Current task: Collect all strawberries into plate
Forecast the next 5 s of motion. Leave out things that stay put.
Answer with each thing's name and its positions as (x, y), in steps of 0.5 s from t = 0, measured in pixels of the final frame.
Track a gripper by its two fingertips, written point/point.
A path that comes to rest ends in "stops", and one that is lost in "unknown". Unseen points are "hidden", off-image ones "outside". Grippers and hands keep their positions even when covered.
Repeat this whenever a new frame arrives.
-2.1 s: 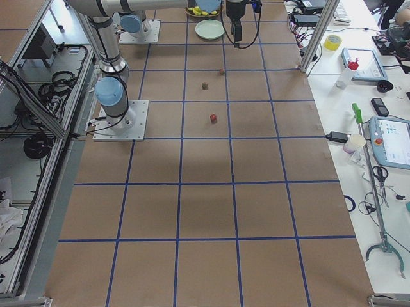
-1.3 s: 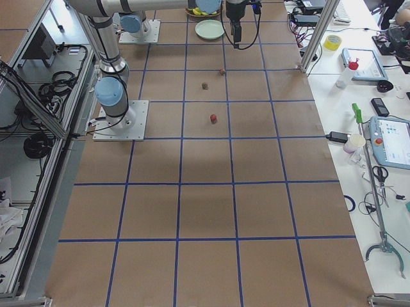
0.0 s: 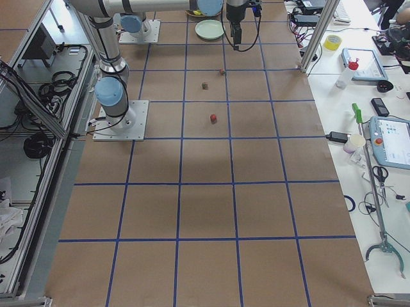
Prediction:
robot's right gripper: (233, 37)/(236, 49) (232, 37)/(235, 49) (230, 42)/(233, 54) (231, 53)/(232, 65) (225, 64)/(225, 74) (222, 69)/(222, 77) (221, 65)/(221, 70) (212, 51)/(211, 56) (210, 49)/(209, 58) (217, 56)/(216, 67) (214, 74)/(212, 85)

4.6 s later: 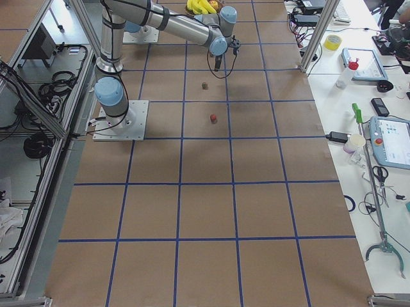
dark red-green strawberry: (205, 86) (205, 86) (205, 86) (206, 84) (208, 73) (211, 63) (214, 59) hidden hidden hidden hidden
robot's left gripper: outside outside outside outside outside outside/(222, 0) outside/(221, 1) outside/(220, 6) (218, 20)/(218, 27) (216, 35)/(215, 43) (215, 43)/(213, 51)
robot's right gripper: (217, 61)/(216, 72) (212, 77)/(210, 88) (205, 83)/(204, 92) (205, 84)/(205, 88) (211, 68)/(210, 73) (211, 57)/(211, 62) (212, 53)/(212, 61) (219, 59)/(219, 69) (223, 76)/(223, 87) (221, 98)/(222, 110) (216, 108)/(217, 120)

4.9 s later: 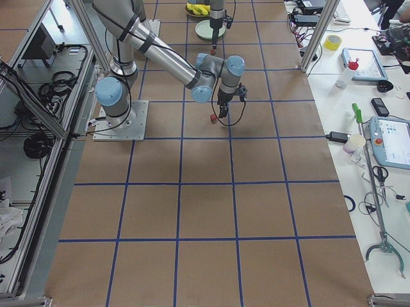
bright red strawberry: (213, 118) (215, 115) (216, 112) (215, 98) (213, 82) hidden hidden hidden hidden (205, 64) (205, 64)
robot's left gripper: (215, 42)/(214, 50) (213, 47)/(212, 55) (212, 52)/(211, 55) (213, 51)/(212, 54) (219, 36)/(219, 39) (218, 22)/(218, 25) (213, 24)/(213, 26) (213, 19)/(213, 26) (218, 20)/(219, 26) (217, 36)/(220, 42) (214, 51)/(217, 57)
robot's right gripper: (218, 106)/(220, 119) (211, 113)/(212, 123) (214, 115)/(214, 119) (216, 96)/(216, 100) (210, 73)/(209, 77) (207, 60)/(207, 65) (207, 58)/(207, 65) (210, 52)/(210, 65) (220, 51)/(221, 63) (226, 45)/(227, 57) (225, 29)/(226, 41)

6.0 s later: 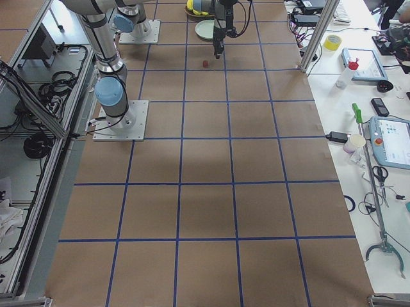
dark red-green strawberry: (217, 56) (214, 44) (211, 32) (208, 26) (208, 26) (207, 26) hidden hidden hidden hidden (207, 26)
bright red strawberry: (205, 64) (205, 64) (205, 64) (205, 64) (205, 64) (205, 64) (205, 64) (205, 64) (206, 61) (214, 43) (216, 29)
robot's left gripper: (216, 55)/(217, 57) (224, 32)/(225, 35) (212, 24)/(212, 27) (207, 24)/(207, 27) (211, 24)/(211, 29) (212, 40)/(214, 46) (207, 57)/(210, 62) (203, 60)/(206, 66) (203, 61)/(205, 65) (211, 46)/(213, 49) (217, 25)/(217, 28)

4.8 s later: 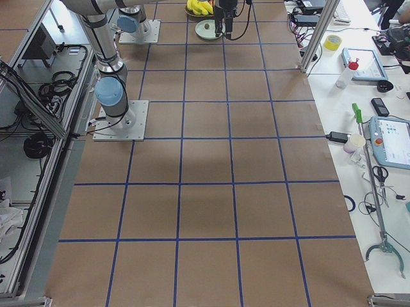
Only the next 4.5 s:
bright red strawberry: (218, 35) (214, 23) (210, 25) (209, 26) stops
robot's left gripper: (215, 35)/(216, 38) (214, 21)/(214, 24) (209, 23)/(209, 26) (211, 25)/(211, 28) (213, 21)/(213, 26) outside/(215, 4) outside outside outside outside

